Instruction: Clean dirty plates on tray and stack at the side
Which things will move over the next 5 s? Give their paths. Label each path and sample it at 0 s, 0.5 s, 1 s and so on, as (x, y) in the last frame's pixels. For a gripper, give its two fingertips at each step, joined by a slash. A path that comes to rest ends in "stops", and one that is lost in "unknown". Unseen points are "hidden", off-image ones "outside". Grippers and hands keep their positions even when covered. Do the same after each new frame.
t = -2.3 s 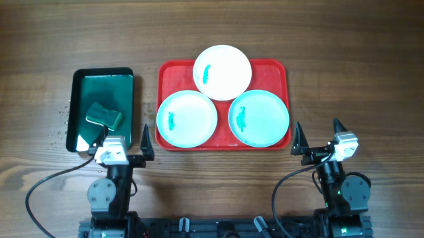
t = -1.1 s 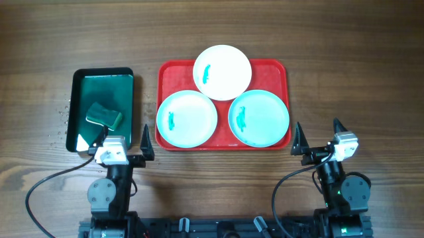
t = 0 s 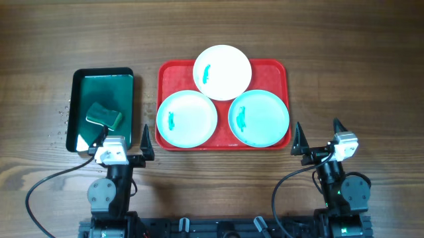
robot's left gripper: (108, 126)/(144, 126) (156, 129)/(182, 148) (164, 134)/(188, 171) (139, 88)/(164, 95) (84, 100)/(114, 79) (87, 114)/(111, 91) (92, 126)/(109, 104) (103, 126)/(114, 110) (107, 124)/(114, 113) (98, 117)/(106, 106) (96, 127)/(113, 102)

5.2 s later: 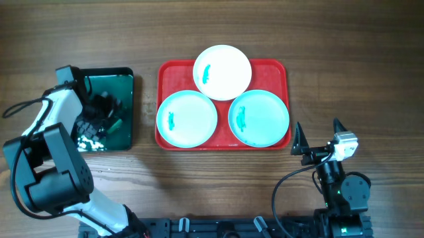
robot's left gripper: (107, 133)/(122, 111) (115, 123)/(116, 123) (101, 118)/(106, 111) (93, 118)/(109, 94) (97, 108)/(97, 107) (98, 124)/(111, 105) (106, 121)/(118, 102) (99, 110)/(100, 110) (103, 124)/(117, 103) (104, 124)/(117, 103) (99, 119)/(107, 108)

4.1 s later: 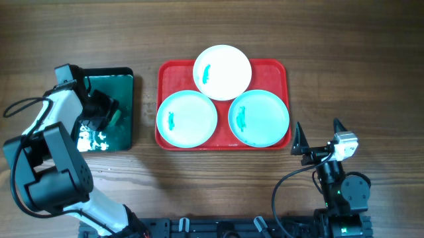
green sponge: (106, 113) (105, 114) (105, 114) (106, 114) (105, 110) (103, 103) (101, 96) (136, 102) (170, 109) (184, 111) (184, 111)
robot's left gripper: (111, 121)/(118, 110) (99, 125)/(116, 101) (101, 117)/(105, 110) (100, 120)/(111, 103) (106, 115)/(106, 115) (80, 82)/(80, 82) (102, 94)/(102, 94) (137, 85)/(137, 85) (193, 112)/(193, 112) (176, 100)/(196, 95) (134, 113)/(169, 104)

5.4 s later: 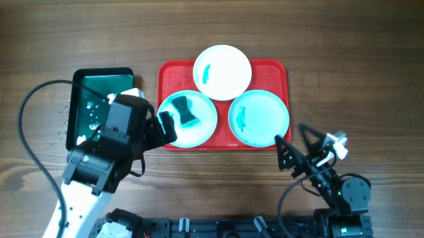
robot's left gripper: (135, 130)/(170, 121) (145, 133)/(178, 125) (145, 134)/(178, 125) (145, 134)/(179, 125) (145, 134)/(179, 125) (146, 130)/(180, 121) (149, 129)/(182, 120) (140, 132)/(170, 120) (152, 122)/(177, 111) (172, 113)/(184, 108) (178, 111)/(186, 107)
robot's right gripper: (277, 136)/(299, 125) (278, 154)/(278, 136) (292, 118)/(311, 107) (278, 118)/(308, 114) (222, 90)/(253, 86) (213, 86)/(228, 86) (213, 105)/(222, 103) (215, 109)/(217, 108) stops

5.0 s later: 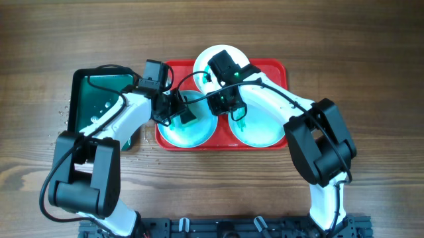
green sponge: (184, 111) (178, 115) (185, 111) (182, 120) (173, 122) (181, 119) (169, 118) (145, 124) (135, 128) stops
light blue plate: (187, 119) (187, 119) (188, 119) (189, 119) (188, 118) (189, 119) (190, 118) (196, 109) (205, 95) (213, 85) (218, 79)
robot's left gripper: (178, 111)/(186, 107) (174, 114)/(174, 114) (183, 107)/(183, 107) (175, 119)/(175, 119) (167, 115)/(167, 115) (181, 116)/(181, 116) (163, 113)/(163, 113) (128, 116)/(128, 116) (127, 121)/(128, 121) stops
robot's right gripper: (215, 110)/(219, 109) (215, 110)/(218, 109) (216, 110)/(219, 109) (216, 110)/(219, 109) (216, 110)/(219, 109) (216, 110)/(219, 109) (217, 109)/(218, 109) (219, 106)/(219, 106) (230, 79)/(230, 79) (223, 72)/(223, 72) (224, 62)/(224, 61)

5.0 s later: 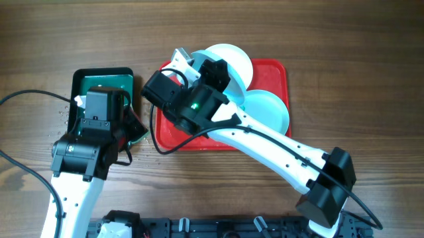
green sponge: (135, 128) (136, 128) (137, 128) (138, 127) (139, 125) (139, 125) (140, 124) (146, 117) (172, 106) (180, 99) (176, 95)
light blue plate: (218, 79) (268, 72) (317, 65) (330, 79) stops
white plate: (223, 71) (223, 71) (223, 71) (223, 71) (223, 71) (223, 71) (220, 74) (205, 85) (194, 98) (189, 103) (189, 103)
robot's left gripper: (127, 122)/(128, 122) (127, 123)/(128, 123) (130, 123)/(130, 123) (132, 121)/(132, 121) (132, 119)/(132, 119) (134, 119)/(134, 119) (134, 119)/(134, 119) (137, 111)/(138, 111) (175, 100)/(175, 100) (182, 100)/(182, 100) (166, 93)/(166, 93)
robot's right gripper: (224, 62)/(224, 61) (239, 67)/(239, 66) (356, 65)/(356, 65) (347, 76)/(362, 86) (254, 62)/(272, 64) (249, 65)/(260, 66) (251, 71)/(254, 71) (231, 85)/(231, 85) (216, 99)/(216, 99) stops

